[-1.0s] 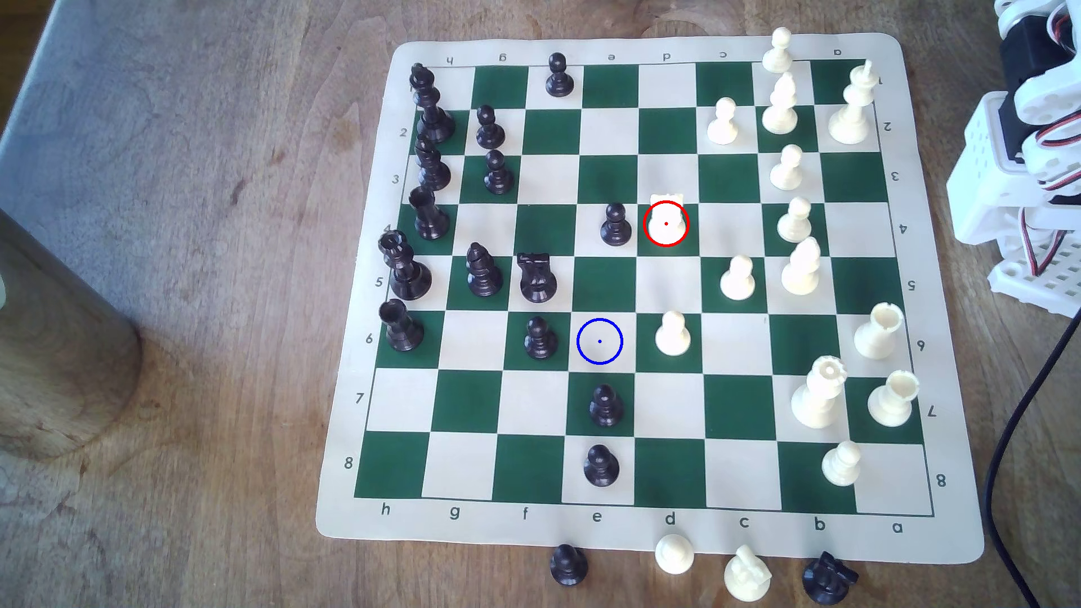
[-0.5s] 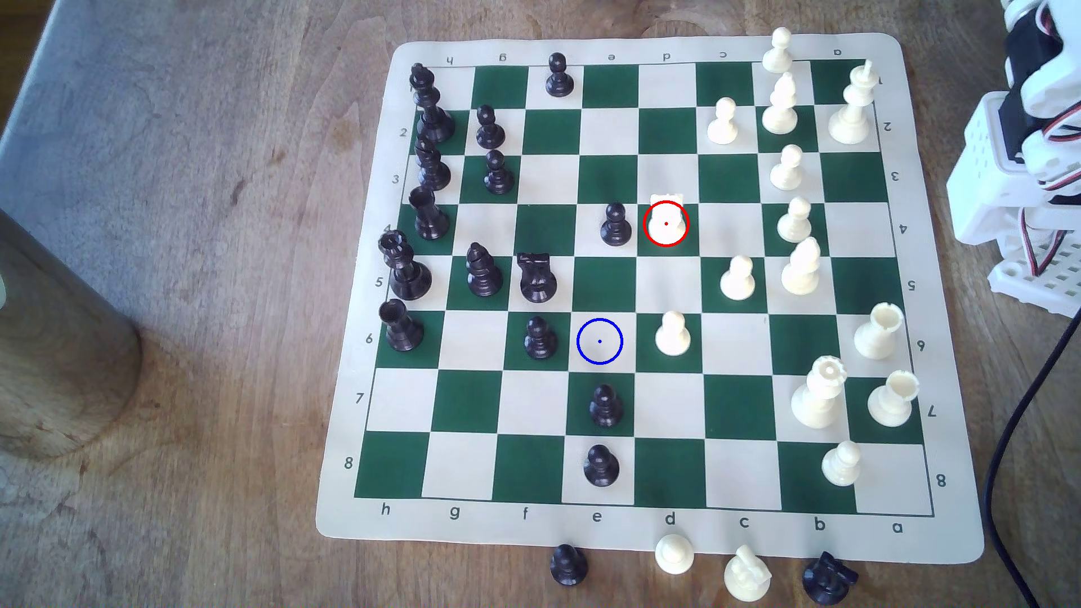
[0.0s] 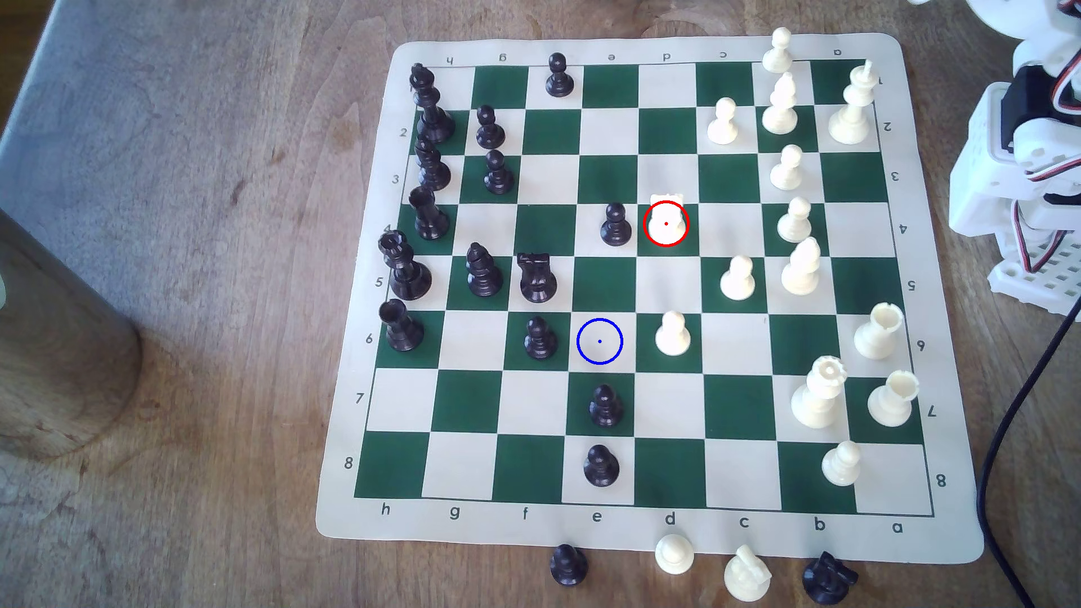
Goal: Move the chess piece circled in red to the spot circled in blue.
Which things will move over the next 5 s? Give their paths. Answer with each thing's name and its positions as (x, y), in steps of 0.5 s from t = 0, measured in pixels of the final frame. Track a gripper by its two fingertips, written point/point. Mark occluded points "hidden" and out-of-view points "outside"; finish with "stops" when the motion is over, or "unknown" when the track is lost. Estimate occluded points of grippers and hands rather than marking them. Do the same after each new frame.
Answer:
white chess knight: (667, 220) (667, 220) (667, 220) (667, 220) (667, 220) (667, 220) (667, 220) (667, 220) (679, 218) (616, 201) (603, 316)
gripper: outside outside/(704, 19) (692, 71)/(690, 111) (669, 129)/(664, 165) (658, 158)/(656, 193) (660, 180)/(659, 209) (655, 194)/(652, 221) (650, 206)/(648, 218) (663, 207)/(662, 212) (611, 178)/(610, 183) (596, 299)/(596, 303)

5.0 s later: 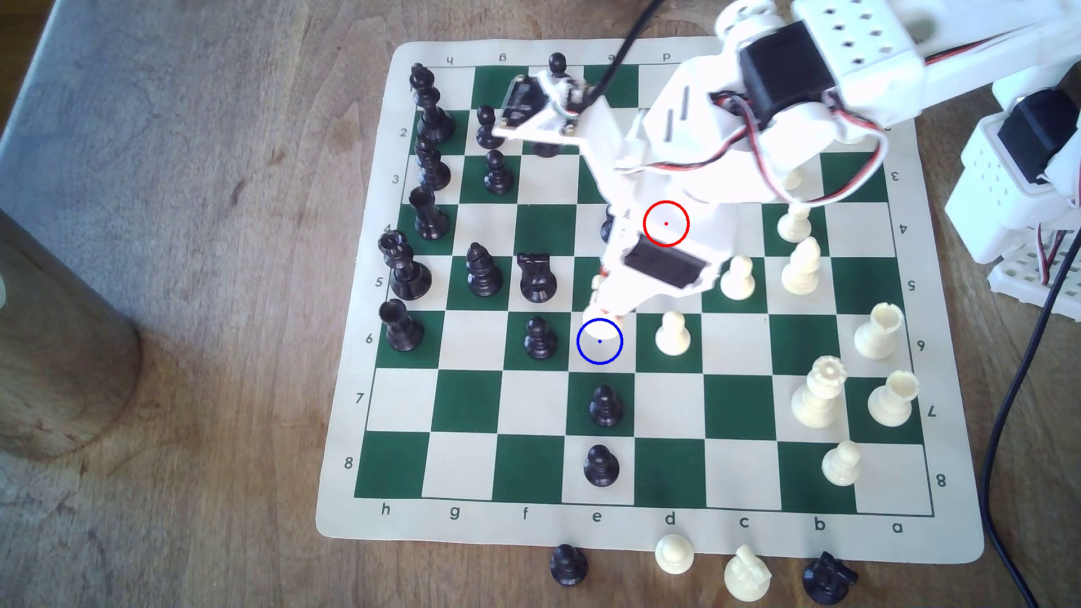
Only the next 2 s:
white chess knight: (603, 316) (603, 334) stops
gripper: (596, 299)/(596, 303) (594, 320)/(594, 325) (592, 324)/(592, 329) (592, 328)/(592, 333) (608, 306)/(603, 353)

